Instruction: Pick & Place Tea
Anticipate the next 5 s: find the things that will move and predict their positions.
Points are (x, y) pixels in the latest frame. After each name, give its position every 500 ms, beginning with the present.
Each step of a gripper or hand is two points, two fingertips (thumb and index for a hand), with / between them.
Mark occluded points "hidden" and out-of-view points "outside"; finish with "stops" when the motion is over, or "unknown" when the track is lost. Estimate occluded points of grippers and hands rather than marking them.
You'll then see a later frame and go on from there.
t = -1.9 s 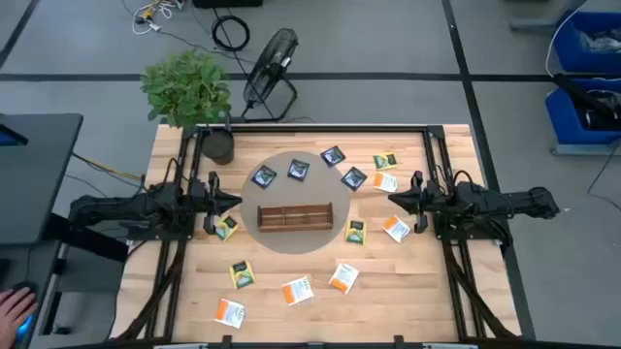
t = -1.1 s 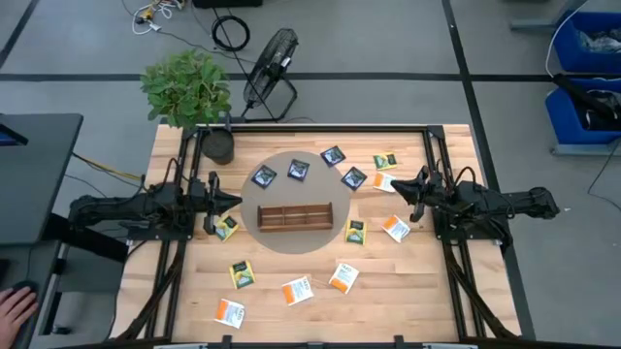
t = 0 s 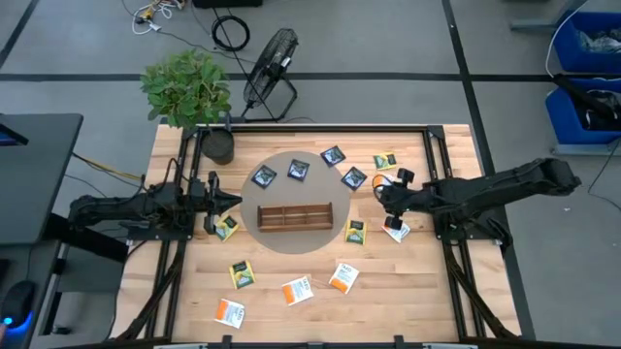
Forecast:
human hand: (0, 324)/(3, 328) (3, 344)/(13, 342) outside outside outside outside outside outside outside outside outside
robot's right gripper: (379, 202)/(381, 193) (383, 202)/(384, 194) (380, 196)/(383, 188) (384, 201)/(387, 192) (387, 196)/(390, 187) (388, 194)/(391, 186) (387, 192)/(388, 191) (373, 197)/(373, 197) (380, 204)/(383, 192) (380, 201)/(382, 189) (382, 198)/(382, 197)

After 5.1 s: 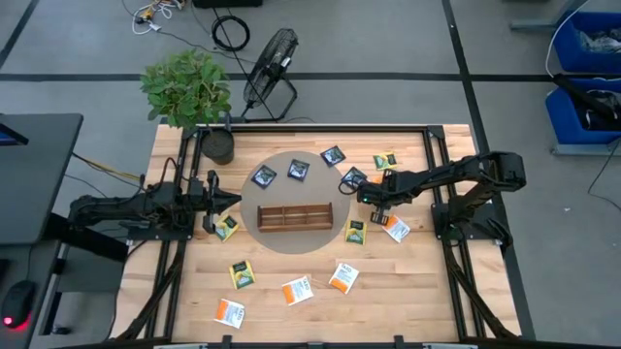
white and orange tea packet: (383, 183) hidden hidden hidden (336, 205) (335, 205) (334, 205) (333, 205) (328, 204) (313, 199) (308, 196)
robot's left gripper: (242, 198)/(242, 199) (241, 197)/(241, 198) (246, 194)/(246, 196) (257, 190)/(258, 201) (283, 193)/(284, 204) (309, 191)/(309, 203) (324, 199)/(323, 211) (324, 204)/(324, 205) (319, 204)/(319, 204) (299, 200)/(299, 200) (298, 197)/(298, 197)
robot's right gripper: (382, 198)/(382, 197) (370, 201)/(370, 201) (360, 203)/(360, 203) (353, 206)/(353, 206) (340, 210)/(340, 210) (337, 210)/(337, 210) (336, 210)/(336, 210) (335, 207)/(335, 207) (341, 210)/(339, 198) (337, 210)/(336, 198) (321, 206)/(322, 194)

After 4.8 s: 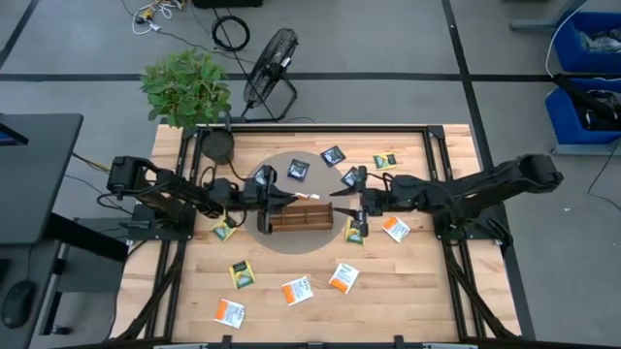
white and orange tea packet: (308, 196) (309, 197) (310, 196) (311, 196) (312, 196) (313, 197) (314, 198) (311, 201) (296, 207) (278, 212) (274, 210)
robot's left gripper: (298, 198)/(298, 198) (299, 197)/(299, 197) (299, 195)/(299, 195) (301, 195)/(301, 200) (302, 193)/(302, 201) (311, 193)/(312, 201) (311, 191)/(311, 197) (310, 197)/(310, 198) (291, 206)/(291, 206) (274, 211)/(274, 211) (272, 212)/(272, 212)
robot's right gripper: (329, 208)/(329, 196) (315, 202)/(315, 190) (315, 194)/(315, 193) (317, 194)/(317, 194) (322, 195)/(322, 195) (325, 196)/(325, 196) (325, 197)/(325, 197) (324, 200)/(324, 196) (328, 204)/(329, 188) stops

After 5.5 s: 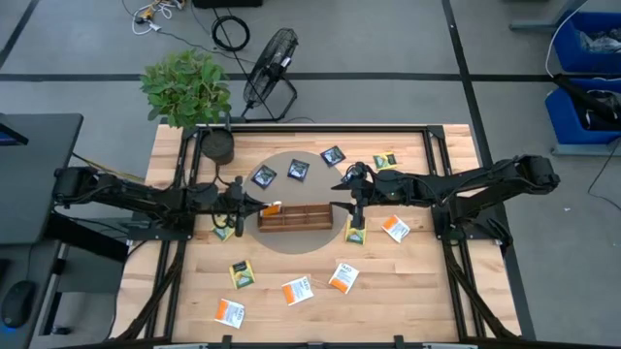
robot's left gripper: (268, 206)/(268, 206) (268, 205)/(268, 205) (271, 206)/(271, 206) (272, 206)/(272, 207) (271, 204)/(271, 206) (271, 199)/(272, 207) (267, 190)/(268, 199) (267, 196)/(267, 206) stops
robot's right gripper: (330, 202)/(331, 188) (330, 202)/(331, 188) (330, 202)/(331, 188) (330, 202)/(331, 188) (330, 202)/(331, 188) (331, 202)/(332, 189) (332, 204)/(333, 191) (352, 216)/(355, 205) (393, 233)/(400, 224) (399, 228)/(407, 220) (402, 233)/(410, 226)

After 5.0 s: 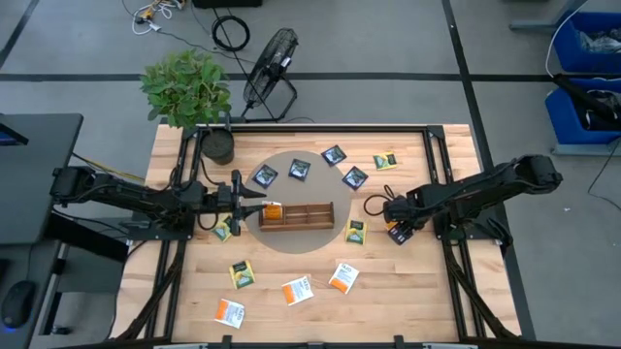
white and orange tea packet: (396, 229) hidden hidden hidden hidden hidden (341, 198) stops
robot's left gripper: (267, 196)/(267, 206) (267, 196)/(267, 206) (267, 196)/(267, 205) (268, 197)/(267, 205) (286, 197)/(287, 204) (306, 199)/(308, 206) (323, 198)/(325, 208) (327, 192)/(330, 204) (327, 188)/(331, 200) (328, 195)/(328, 196) (327, 196)/(327, 197)
robot's right gripper: (402, 233)/(410, 226) (402, 230)/(405, 227) (399, 218)/(399, 218) (373, 203)/(373, 203) (361, 196)/(361, 196) (348, 190)/(348, 190) (343, 186)/(343, 186) (339, 184)/(339, 184) (337, 184)/(337, 184) (341, 190)/(341, 190) (350, 193)/(352, 185)

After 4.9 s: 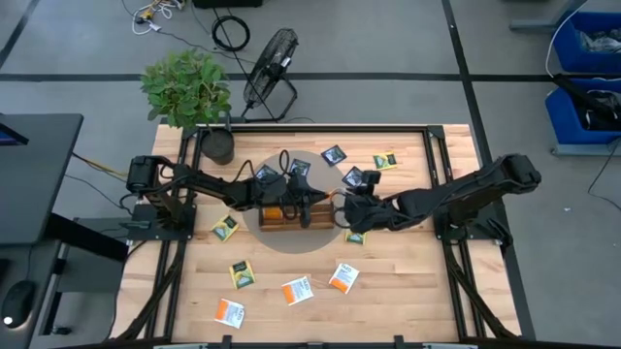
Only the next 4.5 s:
white and orange tea packet: (339, 196) (327, 200) (313, 203) (314, 208) (316, 209) (322, 209) (322, 210) (306, 213) (296, 213) (294, 212)
robot's left gripper: (327, 196)/(327, 196) (326, 207)/(326, 207) (306, 208)/(306, 209) (306, 211)/(306, 211) (307, 210)/(307, 211) (305, 204)/(304, 210) (292, 198)/(292, 207) (293, 198)/(293, 211) (293, 201)/(292, 214) (293, 198)/(293, 206)
robot's right gripper: (347, 193)/(348, 188) (350, 200)/(355, 188) (337, 214)/(339, 201) (323, 212)/(324, 202) (319, 212)/(319, 211) (330, 209)/(330, 209) (334, 211)/(334, 211) (313, 213)/(313, 213) (304, 207)/(304, 207) (303, 208)/(303, 208)

